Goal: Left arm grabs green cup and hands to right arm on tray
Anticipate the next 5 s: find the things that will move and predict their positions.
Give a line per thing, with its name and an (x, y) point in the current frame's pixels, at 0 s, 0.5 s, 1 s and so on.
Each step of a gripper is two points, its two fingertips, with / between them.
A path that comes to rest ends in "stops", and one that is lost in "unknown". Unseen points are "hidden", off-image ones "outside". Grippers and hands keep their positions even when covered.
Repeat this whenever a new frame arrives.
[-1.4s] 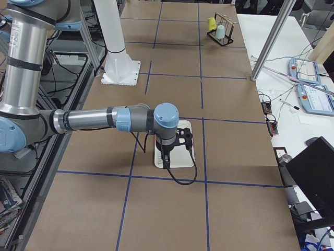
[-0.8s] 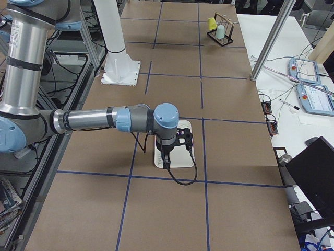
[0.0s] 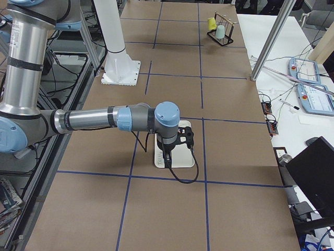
pale green cup: (220, 32) (220, 32) (220, 32) (220, 32) (220, 32) (220, 32) (220, 32) (221, 29) (224, 23) (218, 19) (209, 25)
robot's left gripper: outside outside outside (214, 6)/(213, 11) (222, 17)/(222, 23) (221, 25)/(221, 32) (221, 28)/(220, 35) (221, 29)/(222, 34) (224, 21)/(225, 26) (218, 13)/(219, 17) (211, 26)/(212, 29)
robot's right gripper: (165, 147)/(167, 165) (166, 147)/(168, 164) (166, 146)/(168, 164) (166, 146)/(168, 164) (166, 146)/(169, 164) (166, 146)/(168, 164) (166, 146)/(168, 164) (166, 146)/(168, 164) (166, 146)/(169, 164) (168, 143)/(170, 161) (179, 124)/(181, 142)

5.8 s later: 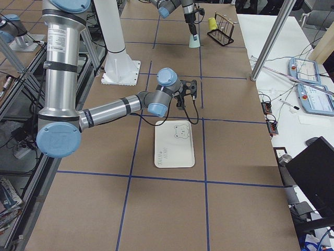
pale green cup: (194, 41) (181, 44) (172, 46) (171, 46) (169, 46) (167, 47) (167, 47) (166, 47) (166, 46) (167, 47) (172, 54)
robot's left gripper: (194, 39)/(196, 41) (181, 46)/(183, 45) (169, 47)/(171, 43) (167, 46)/(168, 40) (167, 48)/(168, 42) (166, 49)/(167, 42) (164, 49)/(165, 43) (163, 49)/(165, 43) (163, 49)/(165, 43) (170, 47)/(174, 37) (189, 47)/(194, 41)
robot's right gripper: (185, 92)/(184, 107) (176, 70)/(175, 85) (169, 63)/(170, 76) (164, 48)/(165, 60) (164, 39)/(165, 51) (165, 37)/(166, 49) (166, 37)/(166, 49) (166, 39)/(166, 47) (166, 41)/(166, 44) (166, 43)/(166, 43) (173, 49)/(173, 50)

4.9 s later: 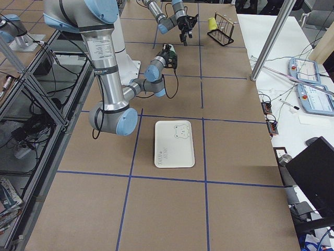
pale green cup: (170, 51) (184, 69) (192, 93) (188, 122) (184, 131) (180, 138) (178, 137) stops
robot's left gripper: (186, 47)/(191, 40) (199, 42)/(202, 41) (202, 24)/(203, 27) (194, 8)/(191, 13) outside/(180, 0) outside stops
robot's right gripper: (171, 47)/(171, 48) (188, 64)/(187, 64) (192, 90)/(192, 90) (186, 121)/(186, 122) (180, 133)/(180, 134) (180, 135)/(180, 135) (178, 131)/(178, 131) (177, 133)/(177, 133) (175, 132)/(174, 137) (174, 126)/(175, 140) (171, 137)/(174, 153)

